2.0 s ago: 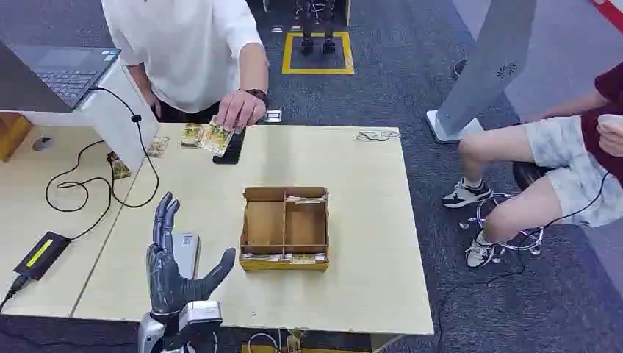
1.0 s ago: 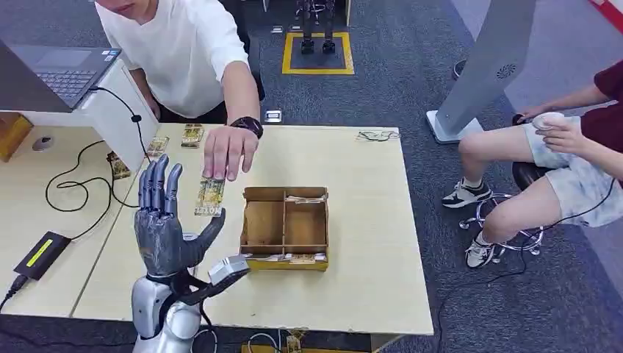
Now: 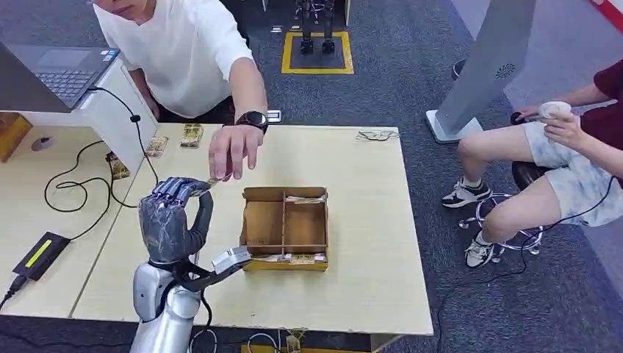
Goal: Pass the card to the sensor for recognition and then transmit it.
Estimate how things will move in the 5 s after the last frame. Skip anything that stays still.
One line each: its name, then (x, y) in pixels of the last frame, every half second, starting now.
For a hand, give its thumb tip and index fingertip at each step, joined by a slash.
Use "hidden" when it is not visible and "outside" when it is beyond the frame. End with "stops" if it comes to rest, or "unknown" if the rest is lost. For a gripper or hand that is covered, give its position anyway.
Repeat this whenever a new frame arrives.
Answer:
yellow printed card: (206, 185) (202, 190) (206, 190) (198, 191) (196, 203) (191, 213) (187, 223) (183, 227) hidden hidden hidden
gray card reader: (181, 257) (181, 257) (181, 257) (181, 257) (181, 257) (181, 257) (179, 261) (176, 267) (180, 259) (190, 239) (191, 237)
robot hand: (205, 192)/(208, 185) (203, 192)/(205, 184) (209, 193)/(211, 185) (201, 189)/(201, 182) (200, 200)/(200, 193) (197, 210)/(196, 202) (192, 220)/(191, 210) (188, 225)/(185, 216) (182, 226)/(180, 216) (173, 221)/(171, 212) (173, 222)/(171, 213)
left person's hand with watch: (216, 173)/(213, 179) (263, 167)/(271, 166) (275, 173)/(280, 179) (275, 173)/(281, 180) (268, 176)/(274, 184) (231, 191)/(235, 200) (209, 205)/(215, 215) (203, 224)/(208, 235) (196, 233)/(195, 247) (203, 216)/(200, 229) (223, 190)/(222, 199)
right person's hand with white controller: (550, 114)/(541, 121) (533, 125)/(527, 133) (518, 149)/(511, 158) (514, 158)/(509, 166) (512, 165)/(506, 174) (509, 174)/(505, 182) stops

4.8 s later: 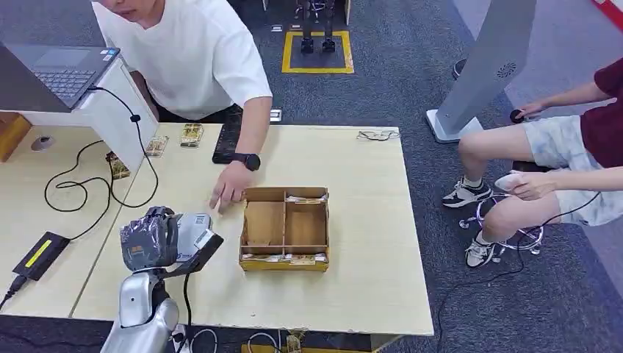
yellow printed card: hidden hidden hidden hidden hidden (192, 217) (199, 194) (201, 192) (202, 191) (203, 176) (194, 146)
gray card reader: (192, 237) (191, 237) (204, 240) (214, 242) (214, 243) (211, 241) (203, 225) stops
robot hand: (173, 220)/(170, 211) (173, 225)/(171, 216) (180, 231)/(178, 222) (187, 235)/(185, 225) (191, 230)/(190, 221) (195, 217)/(194, 209) (199, 197)/(198, 189) (199, 196)/(199, 188) (200, 195)/(200, 188) (210, 200)/(201, 179) (229, 208)/(198, 162)
left person's hand with watch: (214, 198)/(211, 208) (236, 178)/(239, 186) (245, 171)/(250, 178) (245, 171)/(250, 179) (232, 186)/(239, 199) (209, 200)/(219, 221) (187, 183)/(199, 197) (195, 184)/(203, 195) (204, 185)/(208, 192) (206, 172)/(208, 179) (191, 144)/(196, 153)
right person's hand with white controller: (511, 174)/(506, 183) (507, 176)/(502, 185) (505, 177)/(499, 186) (504, 175)/(498, 184) (513, 152)/(506, 162) (523, 123)/(517, 134) (521, 124)/(515, 134) (520, 124)/(513, 134) (518, 124)/(512, 134) (529, 121)/(522, 131) (561, 117)/(553, 125)

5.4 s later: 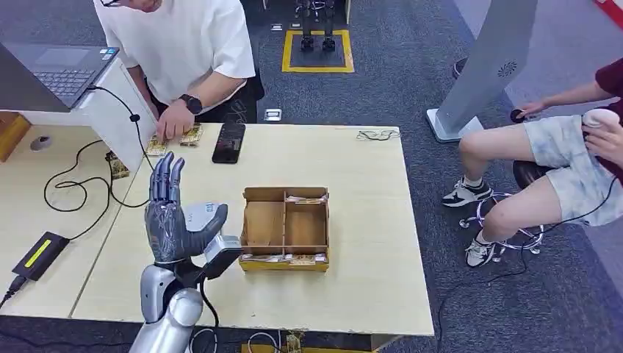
robot hand: (224, 206)/(182, 159) (241, 226)/(205, 179) (259, 240)/(233, 193) (280, 243)/(269, 198) (287, 251)/(292, 205) (280, 263)/(296, 220) (268, 274)/(286, 233) (264, 269)/(278, 228) (261, 260)/(268, 215) (255, 260)/(267, 217) (254, 259)/(263, 229)
left person's hand with watch: (159, 136)/(164, 140) (150, 140)/(154, 148) (167, 151)/(171, 160) (224, 172)/(229, 180) (251, 179)/(256, 188) (253, 180)/(260, 189) stops
right person's hand with white controller: (593, 119)/(583, 128) (594, 103)/(585, 112) (586, 97)/(577, 105) (564, 105)/(555, 111) (542, 121)/(534, 127) (528, 135)/(520, 142) (525, 137)/(518, 145) (527, 138)/(519, 145) (528, 142)/(520, 149) (524, 148)/(516, 156) (524, 149)/(516, 156)

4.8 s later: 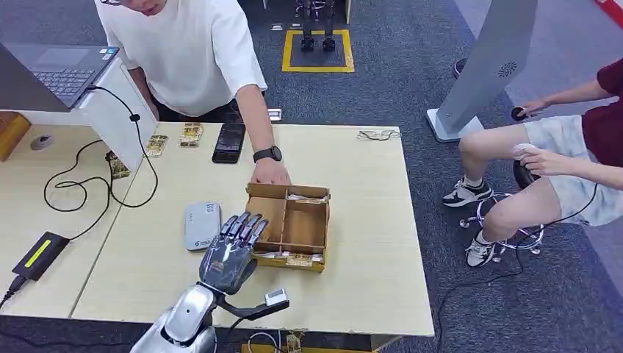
robot hand: (255, 260)/(266, 221) (253, 256)/(258, 240) (253, 256)/(257, 241) (250, 262)/(258, 225) (249, 262)/(257, 217) (249, 264)/(259, 220) (248, 267)/(257, 224) (245, 270)/(257, 227) (242, 256)/(244, 246) stops
right person's hand with white controller: (524, 149)/(516, 156) (525, 148)/(516, 156) (525, 146)/(516, 153) (527, 144)/(518, 151) (533, 142)/(525, 148) (540, 141)/(531, 146) (541, 140)/(532, 147) (541, 142)/(532, 148) (540, 142)/(531, 148) (544, 137)/(535, 142) (558, 105)/(549, 115)

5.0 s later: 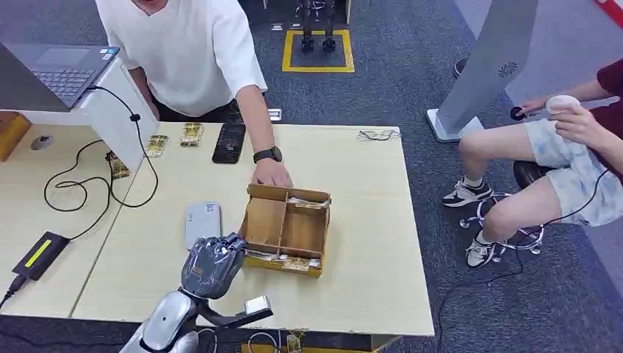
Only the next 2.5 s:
yellow printed card: (256, 252) (247, 197) (245, 161) (247, 140) (241, 140) (199, 133)
robot hand: (240, 253)/(243, 244) (230, 197)/(235, 189) (228, 159)/(233, 150) (232, 140)/(237, 131) (239, 148)/(241, 129) (251, 173)/(243, 116)
left person's hand with watch: (253, 182)/(263, 192) (273, 174)/(276, 182) (255, 162)/(245, 170) (254, 143)/(241, 156) (252, 140)/(240, 146) (206, 125)/(211, 132)
right person's hand with white controller: (558, 105)/(549, 115) (550, 77)/(540, 88) (531, 67)/(522, 77) (525, 72)/(516, 82) (522, 81)/(515, 90) (529, 83)/(521, 92)

